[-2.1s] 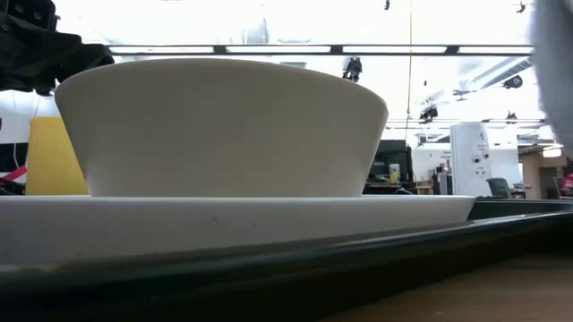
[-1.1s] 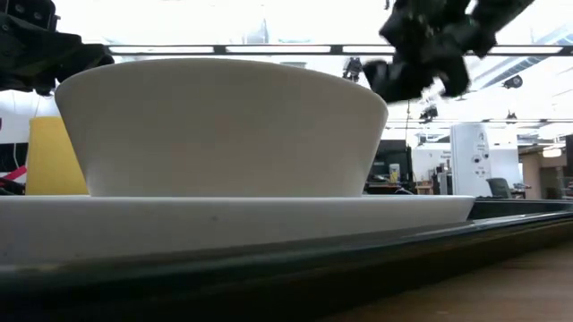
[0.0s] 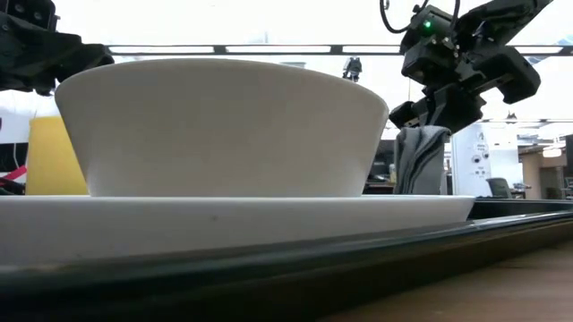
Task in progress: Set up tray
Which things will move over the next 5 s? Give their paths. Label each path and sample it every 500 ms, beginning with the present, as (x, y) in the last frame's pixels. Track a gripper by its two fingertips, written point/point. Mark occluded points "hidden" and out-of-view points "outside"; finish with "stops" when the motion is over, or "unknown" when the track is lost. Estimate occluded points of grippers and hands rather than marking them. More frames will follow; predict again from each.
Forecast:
gray cloth napkin: (419, 169) (440, 176) (461, 213) stops
robot's right gripper: (424, 144)/(424, 144) (441, 136)/(431, 140) (510, 119)/(470, 134) (502, 115)/(462, 132) (443, 146)/(426, 148) (413, 105)/(404, 107) (385, 72)/(391, 73) (419, 137)/(430, 136) (432, 157)/(444, 155) (439, 190)/(450, 185) (441, 196)/(455, 193)

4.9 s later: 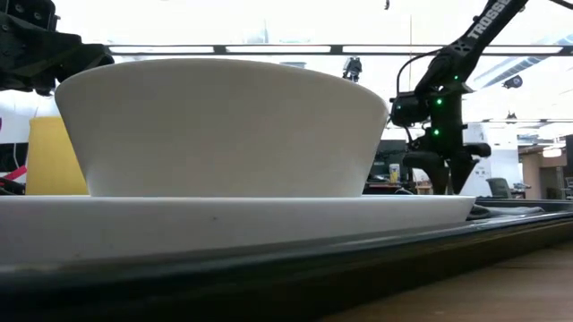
robot's right gripper: (441, 196)/(454, 193) (433, 197)/(448, 195) (436, 198)/(450, 197) (439, 201)/(454, 200) (439, 201)/(454, 200) (439, 202)/(455, 201) (452, 198)/(465, 193) (458, 198)/(471, 193) (469, 205)/(485, 200) (469, 210)/(484, 204) (469, 212)/(484, 207)

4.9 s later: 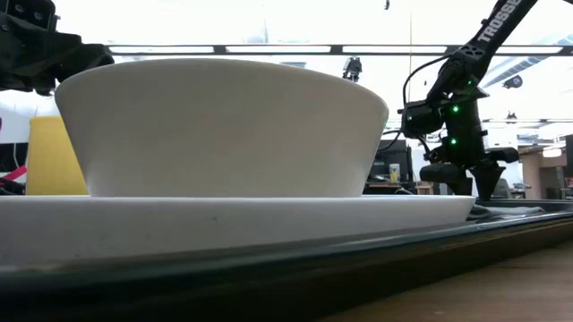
gray-handled utensil: hidden hidden hidden hidden hidden (494, 193) (492, 186) (486, 177) (461, 171) (451, 187) (448, 200)
robot's right gripper: (469, 213)/(485, 207) (469, 209)/(485, 206) (476, 212)/(492, 209) (482, 211)/(487, 211) (483, 207)/(484, 207) (479, 192)/(479, 192) (476, 185)/(476, 185) (462, 177)/(463, 177) (434, 165)/(434, 165) (416, 184)/(416, 185) (413, 205)/(413, 205)

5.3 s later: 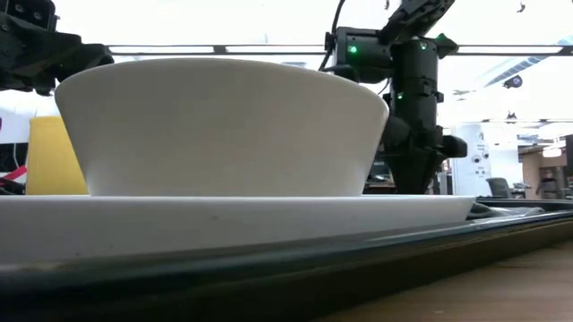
robot's right gripper: (410, 205)/(410, 205) (414, 204)/(414, 204) (413, 204)/(413, 204) (410, 203)/(416, 204) (380, 172)/(385, 174) (374, 163)/(378, 164) (391, 173)/(395, 172) (432, 172)/(437, 171) (453, 167)/(458, 167) (452, 169)/(457, 168) (462, 184)/(470, 180)

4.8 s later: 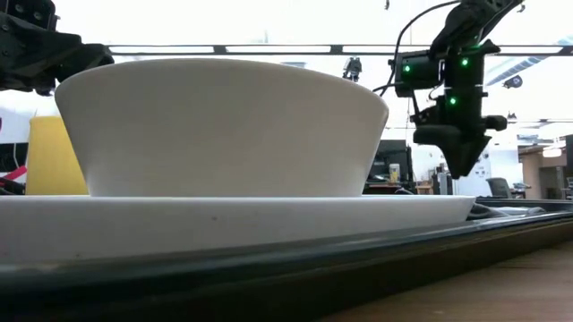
green-handled fork: hidden hidden hidden hidden hidden (439, 182) (437, 178) (444, 174) (437, 173) (437, 188) (435, 200)
robot's right gripper: (457, 177)/(463, 174) (452, 190)/(461, 186) (458, 204)/(467, 200) (464, 212)/(469, 209) (456, 205)/(458, 204) (443, 190)/(444, 190) (429, 178)/(431, 178) (434, 174)/(437, 174) (419, 171)/(422, 172) (418, 185)/(421, 186) (399, 192)/(402, 193)

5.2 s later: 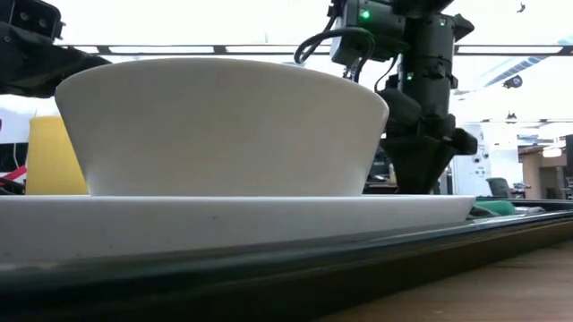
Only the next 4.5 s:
robot's right gripper: (410, 203)/(413, 204) (412, 203)/(415, 203) (410, 204)/(416, 204) (394, 191)/(400, 193) (366, 156)/(368, 158) (396, 161)/(397, 159) (415, 163)/(417, 161) (440, 173)/(442, 173) (441, 190)/(443, 189) (438, 192)/(441, 192)

